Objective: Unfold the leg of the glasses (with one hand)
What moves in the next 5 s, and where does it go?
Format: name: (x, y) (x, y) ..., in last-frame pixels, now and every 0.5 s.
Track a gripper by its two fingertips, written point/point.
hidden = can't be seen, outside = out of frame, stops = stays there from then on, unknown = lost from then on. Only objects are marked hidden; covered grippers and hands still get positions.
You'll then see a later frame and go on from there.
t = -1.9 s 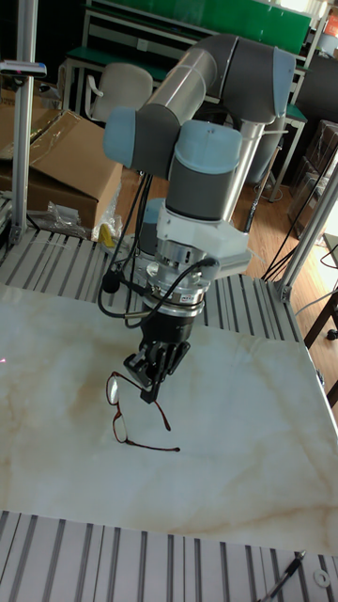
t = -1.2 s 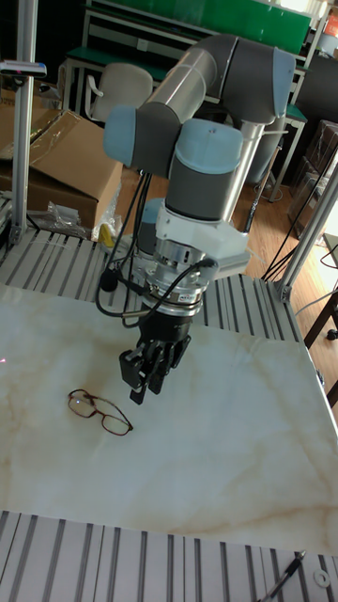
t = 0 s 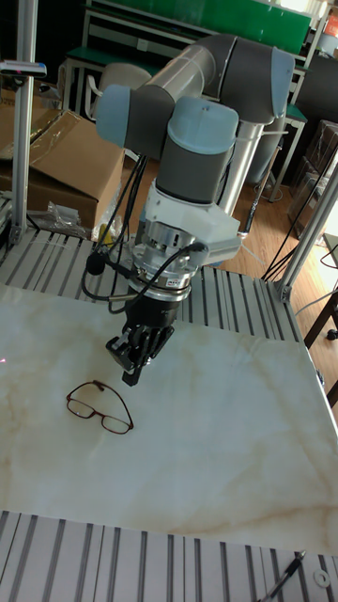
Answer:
black two-finger gripper: (127, 383)/(133, 381) (125, 381)/(130, 379) (126, 375)/(131, 373) (128, 368)/(133, 367) (127, 364)/(133, 363) (121, 375)/(126, 374) (112, 383)/(118, 382) (98, 380)/(104, 379) (84, 377)/(89, 376) (78, 378)/(84, 377) (86, 385)/(92, 384)

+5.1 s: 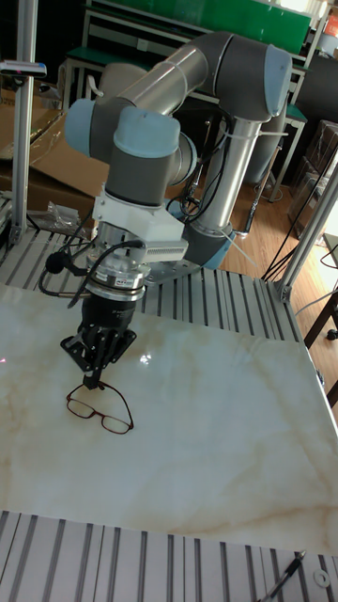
black two-finger gripper: (88, 387)/(93, 386) (105, 388)/(111, 387) (111, 388)/(116, 386) (115, 386)/(120, 385) (113, 386)/(118, 385) (110, 386)/(116, 385) (108, 387)/(114, 386) (108, 391)/(114, 390) (107, 394)/(113, 393) (102, 394)/(108, 392) (98, 391)/(104, 389)

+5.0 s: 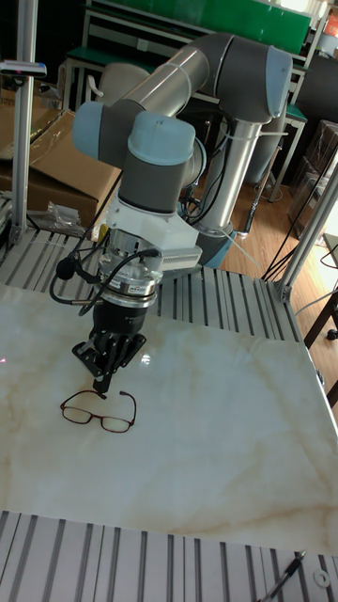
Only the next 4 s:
red-framed glasses: (99, 413) (99, 412) (99, 412) (99, 412) (97, 416) (95, 421) stops
black two-finger gripper: (98, 391)/(104, 389) (102, 387)/(108, 386) (104, 387)/(110, 386) (105, 396)/(111, 394) (99, 398)/(105, 397) (90, 391)/(96, 390) (94, 382)/(100, 381) (105, 379)/(110, 378) (115, 375)/(121, 375)

